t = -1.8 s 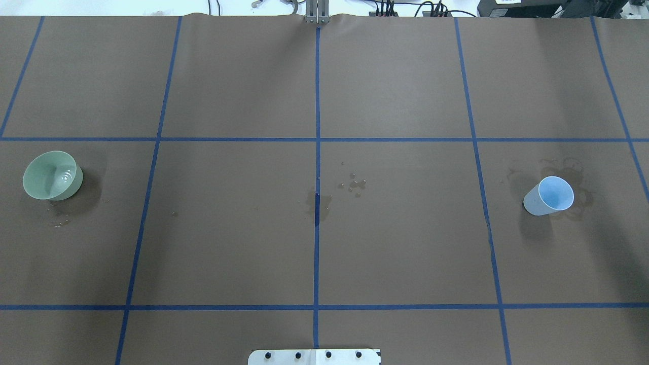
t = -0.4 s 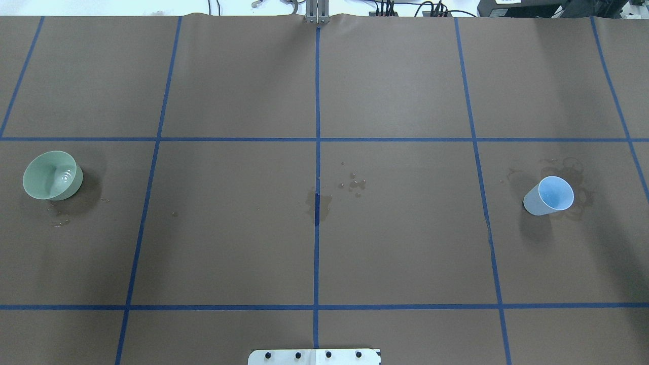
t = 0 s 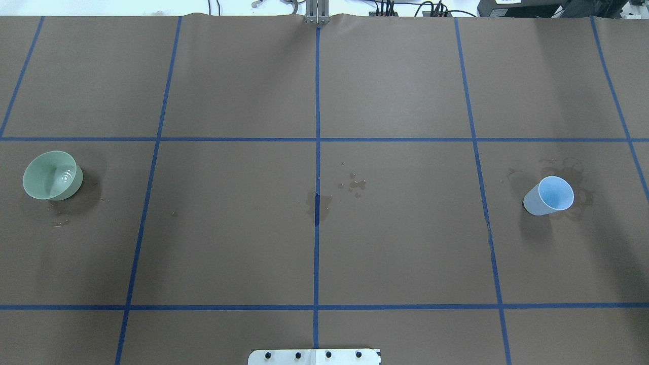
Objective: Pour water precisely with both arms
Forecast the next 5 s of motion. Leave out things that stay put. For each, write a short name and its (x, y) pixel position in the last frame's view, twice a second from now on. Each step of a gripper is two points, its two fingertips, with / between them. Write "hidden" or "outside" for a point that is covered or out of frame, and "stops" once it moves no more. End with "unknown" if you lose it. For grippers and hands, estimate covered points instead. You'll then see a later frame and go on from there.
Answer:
pale green bowl: (53, 175) (53, 175) (53, 175) (53, 175) (53, 175) (79, 168) (127, 154) (177, 142) (267, 156) (322, 165) (323, 168)
robot's left gripper: outside outside outside outside/(19, 179) (8, 178)/(40, 180) (23, 182)/(42, 184) (55, 167)/(56, 167) (157, 149)/(158, 149) (273, 165)/(274, 165) (299, 173)/(300, 173) (299, 174)/(300, 174)
robot's right gripper: outside outside outside outside outside stops

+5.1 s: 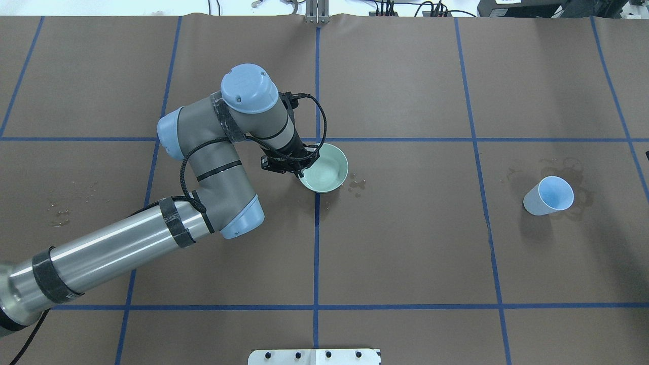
robot's left gripper: (299, 173)/(300, 173) (296, 171)/(297, 171) (294, 171)/(297, 170) (280, 165)/(301, 161) (229, 169)/(264, 160) (218, 171)/(255, 161) (216, 171)/(253, 161) (214, 172)/(250, 162) stops
robot's right gripper: (648, 158)/outside (648, 159)/outside (647, 159)/outside (646, 160)/outside (612, 165)/(645, 157) (567, 183)/(597, 172) (574, 198)/(600, 182) (560, 210)/(584, 191) (551, 219)/(576, 197) (545, 218)/(570, 196) (537, 212)/(561, 192)

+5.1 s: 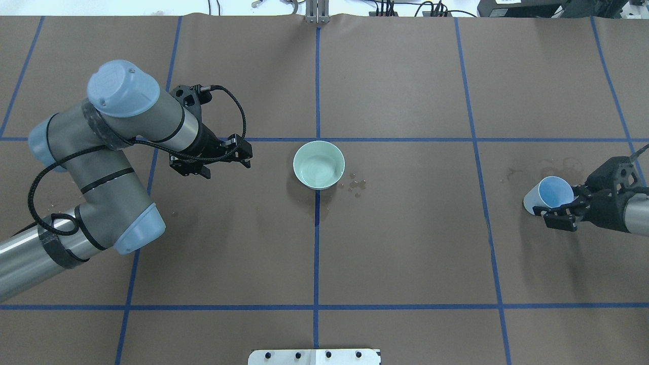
light blue cup: (549, 196) (548, 196) (547, 195) (536, 187) (500, 172) (444, 156) (393, 142) (367, 141) (345, 144) (348, 141) hidden
robot's left gripper: (211, 174)/(247, 164) (211, 173)/(247, 164) (211, 173)/(247, 164) (210, 171)/(247, 162) (207, 167)/(243, 157) (196, 165)/(232, 155) (184, 160)/(220, 149) (178, 160)/(214, 149) (166, 159)/(202, 148) (146, 155)/(183, 144) (142, 156)/(178, 145)
robot's right gripper: (533, 210)/(557, 191) (529, 207)/(552, 189) (530, 205)/(549, 190) (526, 200)/(544, 186) (487, 177)/(506, 164) (439, 156)/(461, 143) (378, 153)/(402, 139) (353, 148)/(379, 138) (330, 156)/(355, 142) (332, 156)/(353, 136) (351, 154)/(366, 128)

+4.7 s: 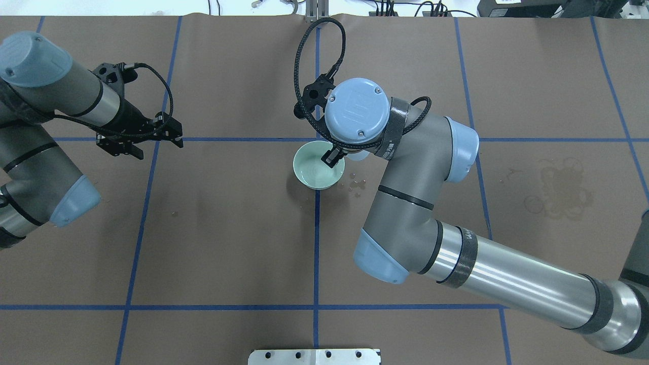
light blue cup: (349, 140) hidden hidden (356, 137) (358, 135) (360, 133) (362, 130) (362, 128) (360, 133) (362, 144) (399, 140)
robot's left gripper: (144, 155)/(180, 144) (139, 157)/(176, 147) (133, 158)/(169, 147) (128, 158)/(164, 147) (110, 157)/(147, 150) (108, 158)/(144, 150) stops
robot's right gripper: (340, 154)/(359, 131) (355, 155)/(368, 127) (354, 157)/(359, 128) (352, 156)/(352, 127) (357, 153)/(352, 124) (362, 149)/(352, 122) (364, 147)/(351, 120) (367, 143)/(352, 117) (360, 147)/(349, 120) (355, 160)/(360, 132) (378, 163)/(400, 142)

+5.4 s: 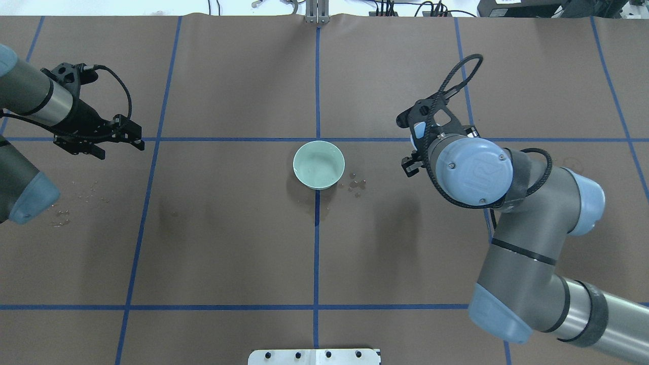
light blue cup: (430, 138) (485, 148) (538, 159) (563, 175) (565, 177) (561, 182) (557, 187) stops
robot's left gripper: (106, 155)/(142, 147) (106, 155)/(142, 147) (106, 154)/(143, 146) (106, 153)/(143, 145) (106, 152)/(143, 144) (104, 153)/(141, 145) (103, 154)/(140, 145) (104, 153)/(140, 145) (104, 152)/(140, 144) (105, 152)/(142, 144) (142, 153)/(179, 144)
robot's right gripper: (416, 156)/(443, 140) (462, 152)/(492, 143) (517, 165)/(545, 162) (544, 178)/(571, 178) (547, 178)/(573, 180) (542, 184)/(568, 186) (539, 189)/(564, 190) (537, 190)/(571, 191) (540, 189)/(576, 190) (571, 176)/(607, 179) (620, 159)/outside

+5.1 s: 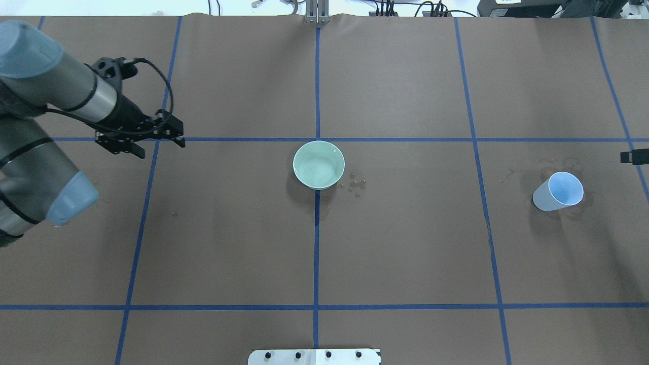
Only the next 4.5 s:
pale green bowl: (318, 165) (318, 165) (317, 165) (298, 161) (279, 157) (188, 165) (85, 177) (51, 190) (46, 195) (48, 197)
robot's left gripper: (163, 154)/(201, 145) (246, 164)/(284, 158) (271, 175)/(307, 171) (287, 174)/(299, 172) (286, 159)/(286, 159) (167, 169)/(168, 169) (63, 175)/(64, 175) (27, 188)/(28, 188) (19, 194)/(23, 195) (7, 179)/(31, 182)
robot's right gripper: (637, 158)/outside outside outside outside outside outside stops

